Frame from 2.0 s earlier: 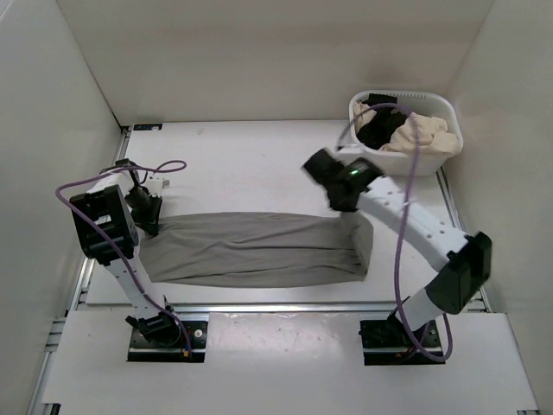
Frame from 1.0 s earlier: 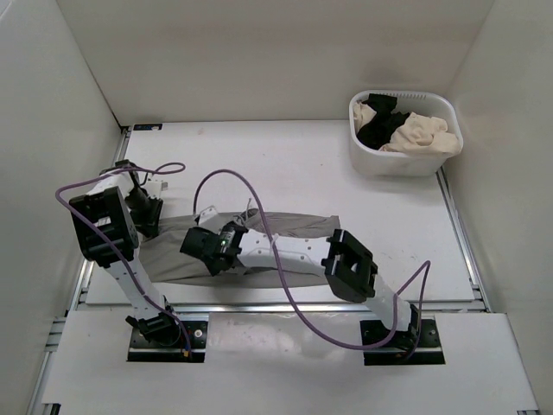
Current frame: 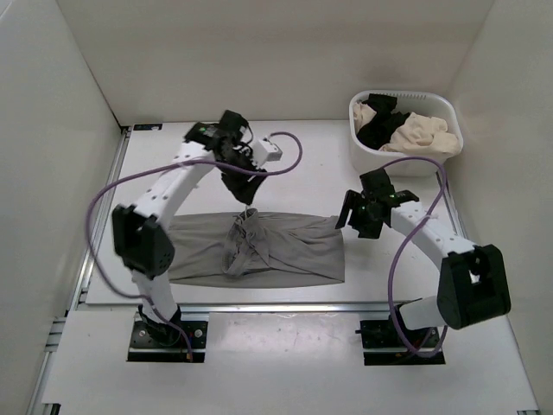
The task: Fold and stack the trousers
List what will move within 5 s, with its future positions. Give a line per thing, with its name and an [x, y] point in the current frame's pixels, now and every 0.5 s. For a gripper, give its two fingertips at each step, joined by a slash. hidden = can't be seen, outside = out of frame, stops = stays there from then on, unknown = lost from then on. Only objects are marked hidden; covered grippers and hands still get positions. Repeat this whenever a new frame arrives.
grey trousers: [243, 249] [243, 249] [243, 249] [245, 248] [245, 248] [245, 248] [245, 248] [246, 247] [312, 243] [330, 238] [332, 238]
robot's left gripper: [242, 191]/[250, 202] [262, 220]/[269, 228] [253, 235]/[253, 235] [228, 274]/[228, 274] [224, 261]/[234, 276] [230, 242]/[241, 255] [226, 238]/[240, 250] [221, 255]/[227, 261] [209, 229]/[225, 239] [249, 235]/[262, 242] [260, 235]/[272, 240]
robot's right gripper: [336, 227]/[358, 235] [328, 224]/[345, 232] [330, 225]/[333, 226] [336, 223]/[337, 224] [329, 213]/[345, 221] [334, 215]/[356, 223] [331, 241]/[348, 248] [334, 244]/[334, 244] [399, 212]/[399, 212] [350, 203]/[351, 203] [299, 222]/[300, 222]

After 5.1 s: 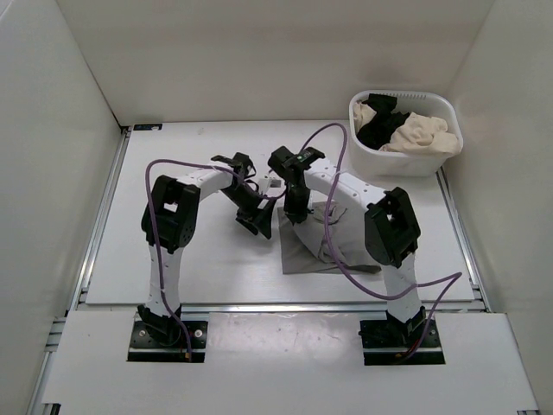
robot's left gripper: [258, 234]/[270, 238] [236, 214]/[249, 222] [280, 204]/[290, 223] [288, 210]/[288, 210] [273, 197]/[281, 206] [263, 199]/[271, 213] [273, 253]/[279, 264] [270, 254]/[274, 264] [267, 252]/[271, 265] [224, 189]/[237, 204] [132, 226]/[157, 225]
robot's right gripper: [295, 224]/[296, 224] [262, 224]/[281, 220] [349, 214]/[373, 223] [363, 269]/[367, 271] [362, 269]/[373, 277] [366, 223]/[371, 225] [357, 214]/[357, 214] [361, 207]/[361, 207] [364, 196]/[366, 197] [393, 184]/[420, 199] [409, 192]/[437, 210]

